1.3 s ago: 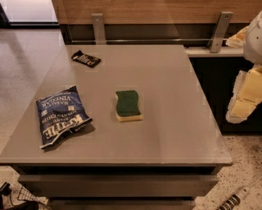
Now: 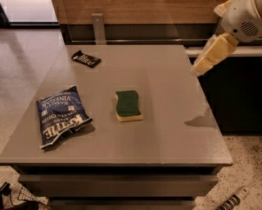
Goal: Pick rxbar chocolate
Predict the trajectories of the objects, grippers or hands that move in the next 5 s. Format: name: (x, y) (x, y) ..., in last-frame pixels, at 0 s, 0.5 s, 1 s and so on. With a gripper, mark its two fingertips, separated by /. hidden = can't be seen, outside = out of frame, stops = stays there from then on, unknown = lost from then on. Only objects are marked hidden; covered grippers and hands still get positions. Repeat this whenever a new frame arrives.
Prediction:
robot gripper: (194, 73)/(215, 10) (163, 56)/(192, 5) (135, 48)/(167, 9) (134, 48)/(166, 10) (130, 46)/(161, 10) (121, 43)/(150, 16) (111, 46)/(139, 23) (101, 51)/(128, 31) (91, 57)/(117, 36) (83, 61)/(110, 40) (79, 66)/(105, 44)

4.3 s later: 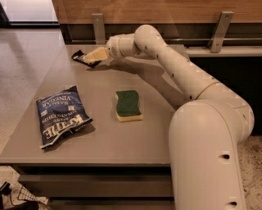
black chocolate RXBAR: (86, 59) (86, 59) (86, 59) (86, 59) (86, 59) (85, 59) (85, 58) (88, 55) (92, 52) (96, 46) (102, 35)
robot gripper: (84, 60)/(111, 39) (80, 64)/(107, 43) (77, 69)/(102, 47) (74, 69)/(100, 46) (75, 67)/(95, 48) (76, 63)/(90, 50) (78, 59)/(86, 52) (82, 57)/(90, 49) (86, 54)/(94, 46) (91, 48)/(98, 40) (96, 39)/(103, 29)

